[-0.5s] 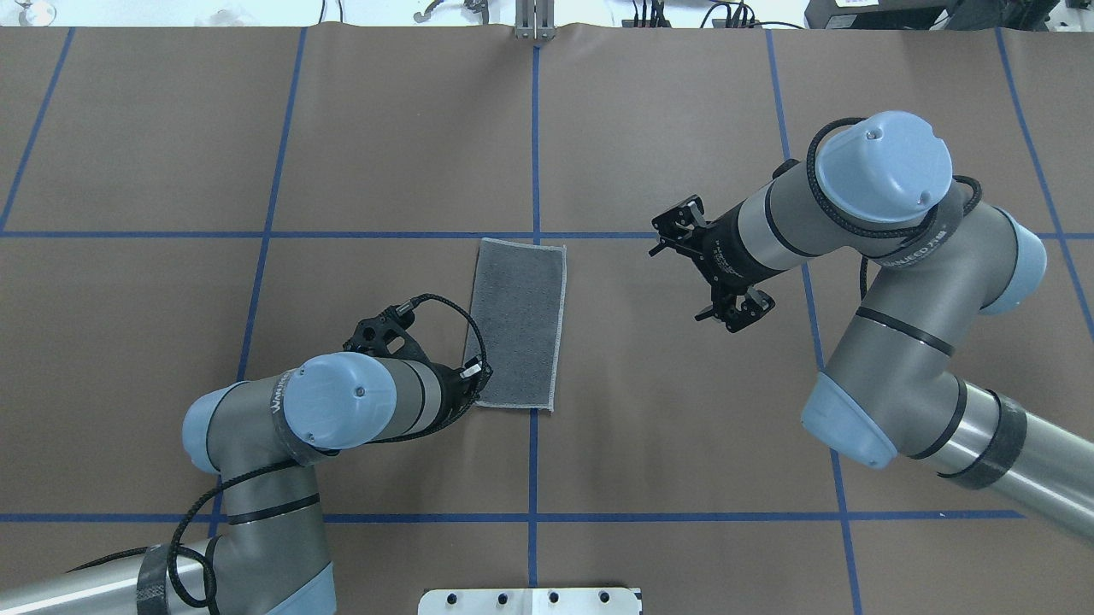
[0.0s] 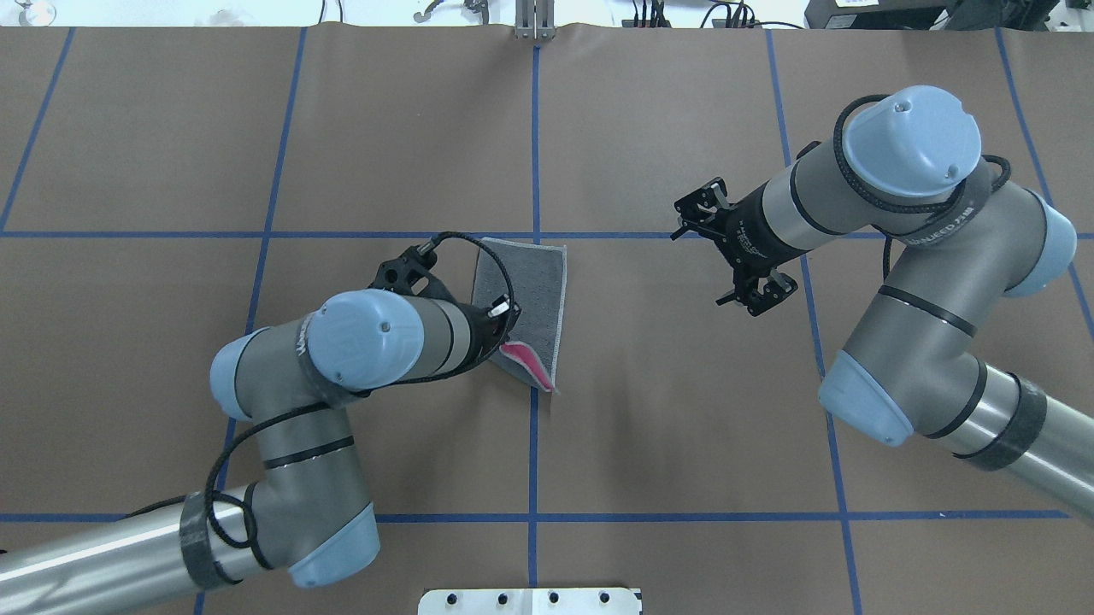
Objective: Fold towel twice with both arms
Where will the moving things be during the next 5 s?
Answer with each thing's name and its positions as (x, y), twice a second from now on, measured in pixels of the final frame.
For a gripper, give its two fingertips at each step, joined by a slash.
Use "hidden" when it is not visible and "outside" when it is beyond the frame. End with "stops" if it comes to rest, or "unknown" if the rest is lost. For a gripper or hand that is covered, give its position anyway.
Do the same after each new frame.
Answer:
gray and pink towel: (521, 314) (519, 289) (517, 266) (526, 260) (535, 250) (540, 242) (545, 237) stops
robot's left gripper: (504, 337)/(504, 337) (508, 241)/(508, 241) (509, 226)/(509, 225) (521, 215)/(521, 215) (537, 204)/(537, 204) (562, 193)/(562, 193) (570, 190)/(570, 189) (563, 189)/(587, 160) (547, 172)/(587, 122) (485, 195)/(525, 144) (373, 195)/(419, 151)
robot's right gripper: (677, 240)/(719, 298) (691, 233)/(733, 291) (693, 234)/(735, 291) (692, 234)/(734, 291) (691, 236)/(734, 292) (691, 238)/(733, 295) (690, 241)/(733, 297) (705, 243)/(748, 298) (703, 239)/(746, 292) (660, 211)/(701, 264) (655, 207)/(702, 256)

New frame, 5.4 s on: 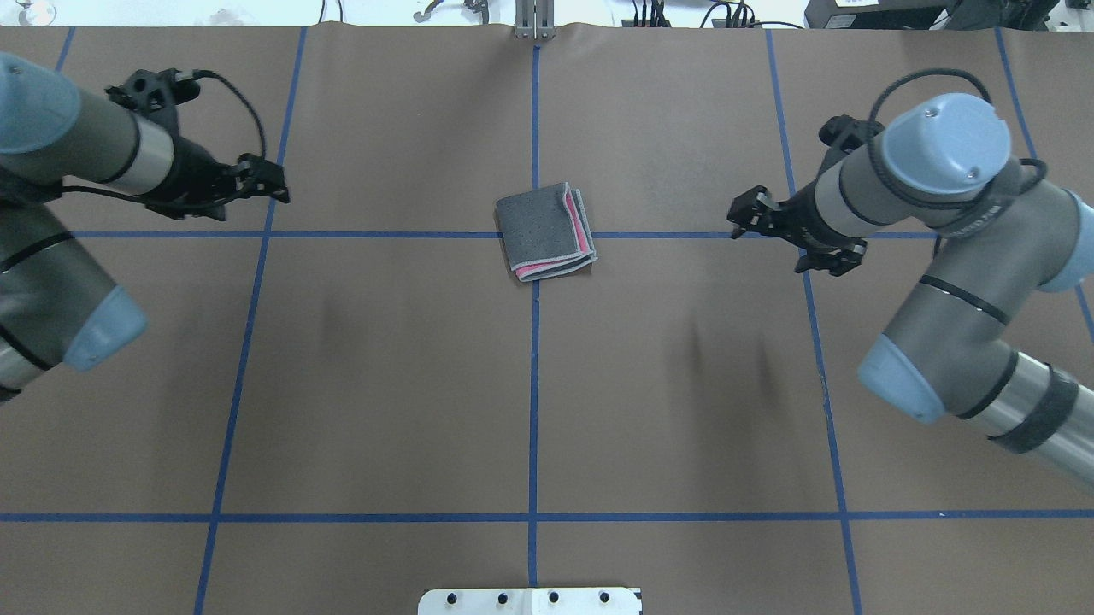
robot's left gripper: (230, 214)/(288, 198) (16, 212)/(83, 223) outside outside outside outside outside stops
robot's right gripper: (733, 233)/(791, 265) (893, 233)/(958, 247) (1084, 230)/outside outside outside outside outside outside outside outside outside

